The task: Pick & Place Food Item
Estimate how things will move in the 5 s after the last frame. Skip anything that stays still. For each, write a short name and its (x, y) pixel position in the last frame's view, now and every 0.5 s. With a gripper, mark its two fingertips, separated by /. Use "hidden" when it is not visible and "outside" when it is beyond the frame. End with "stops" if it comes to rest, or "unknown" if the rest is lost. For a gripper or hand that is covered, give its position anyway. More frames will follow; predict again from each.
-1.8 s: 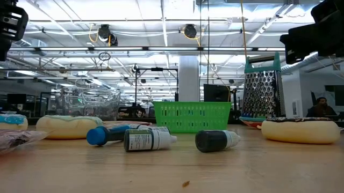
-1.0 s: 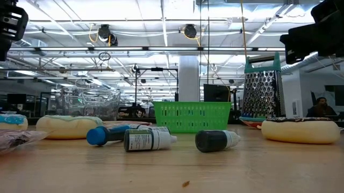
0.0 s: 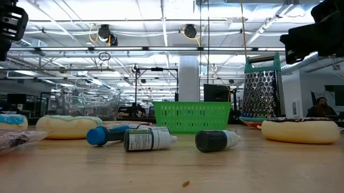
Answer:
red sliced-meat packet: (275, 125) (275, 125) (275, 125) (275, 125) (275, 125) (275, 125) (281, 125) (273, 122) (250, 94) (228, 49) (230, 26)
robot's right gripper: (286, 47)/(279, 51) (278, 31)/(273, 34) (275, 21)/(270, 27) (262, 36)/(259, 45) (248, 88)/(251, 90) (253, 115)/(257, 111) (260, 120)/(263, 118) (254, 118)/(254, 118) (224, 66)/(224, 66) (219, 11)/(219, 11) outside

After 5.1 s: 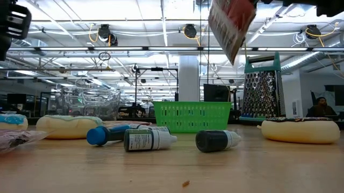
red sliced-meat packet: (232, 23) (230, 8) (236, 1) (241, 4) (245, 11) (248, 12) (261, 8) (249, 13) (248, 12) (222, 20) (179, 35)
robot's left gripper: outside outside outside (96, 12)/outside outside outside outside outside outside outside outside

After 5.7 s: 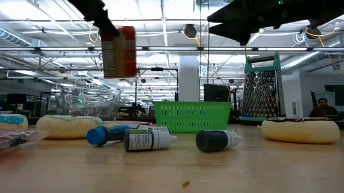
red sliced-meat packet: (119, 55) (95, 77) (88, 87) (87, 93) (86, 98) (85, 102) (84, 103) (85, 107) hidden hidden hidden
robot's left gripper: (117, 35)/(117, 35) (98, 62)/(98, 62) (93, 72)/(93, 72) (95, 85)/(95, 85) (93, 91)/(93, 92) (86, 89)/(88, 94) (80, 86)/(84, 95) (82, 93)/(89, 99) (83, 89)/(90, 95) (97, 74)/(103, 73) (113, 46)/(108, 36)

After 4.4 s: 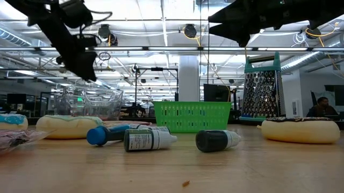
red and clear meat packet: (119, 125) (119, 125) (119, 125) (120, 125) (121, 124) (122, 123) (124, 116) (130, 80) (141, 61) (138, 106) (137, 124)
green plastic basket: (192, 117) (192, 117) (192, 117) (192, 117) (193, 117) (193, 117) (194, 117) (195, 117) (195, 117) (211, 117) (218, 117)
robot's left gripper: (90, 79)/(98, 80) (114, 49)/(111, 39) (96, 71)/(81, 66) (85, 117)/(82, 121) (87, 125)/(85, 131) (88, 127)/(87, 129) (91, 117)/(91, 117) (107, 63)/(107, 63) (126, 19)/(126, 19) (130, 30)/(130, 30) (126, 92)/(125, 90)
robot's right gripper: (210, 20)/(210, 30) (210, 20)/(210, 30) (209, 19)/(209, 28) (209, 19)/(209, 28) (209, 19)/(209, 28) (209, 19)/(209, 28) (209, 19)/(209, 29) (209, 19)/(209, 29) (192, 29)/(194, 32) (179, 30)/(183, 32) (180, 32)/(184, 34)

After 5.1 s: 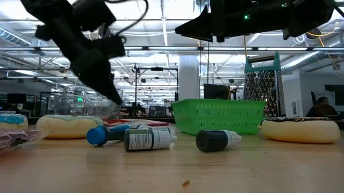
red and clear meat packet: (137, 124) (137, 123) (137, 121) (132, 120) (145, 77) (120, 45) (106, 59) (93, 73) (86, 86) (87, 98) (87, 102)
robot's left gripper: (124, 105)/(122, 105) (122, 126)/(120, 131) (120, 132)/(120, 134) (124, 120)/(124, 120) (137, 69)/(137, 69) (115, 40)/(115, 40) (95, 52)/(95, 52) (84, 70)/(84, 70) (89, 80)/(89, 80) (87, 92)/(87, 92) (86, 96)/(86, 96)

